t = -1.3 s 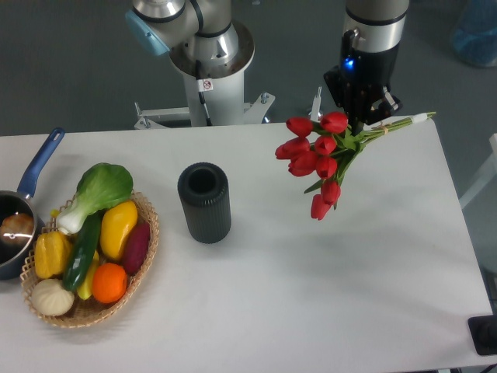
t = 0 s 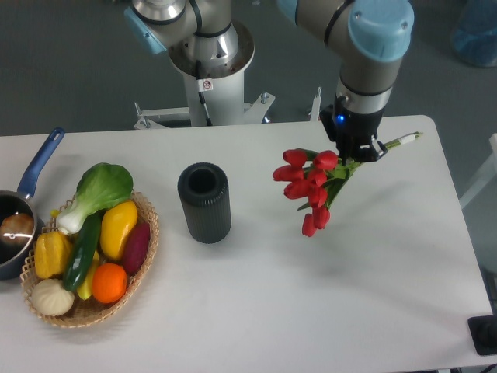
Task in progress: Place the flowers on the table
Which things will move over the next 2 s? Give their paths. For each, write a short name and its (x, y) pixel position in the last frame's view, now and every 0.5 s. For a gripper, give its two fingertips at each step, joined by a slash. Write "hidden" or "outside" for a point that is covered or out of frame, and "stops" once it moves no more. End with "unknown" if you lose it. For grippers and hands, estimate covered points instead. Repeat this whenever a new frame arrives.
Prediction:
bouquet of red tulips: (325, 180) (322, 204) (307, 233) (292, 244) (289, 245)
gripper: (345, 161)/(345, 161) (344, 187)/(344, 187) (321, 229)/(321, 229) (320, 234)/(306, 220) (352, 226)/(317, 199)

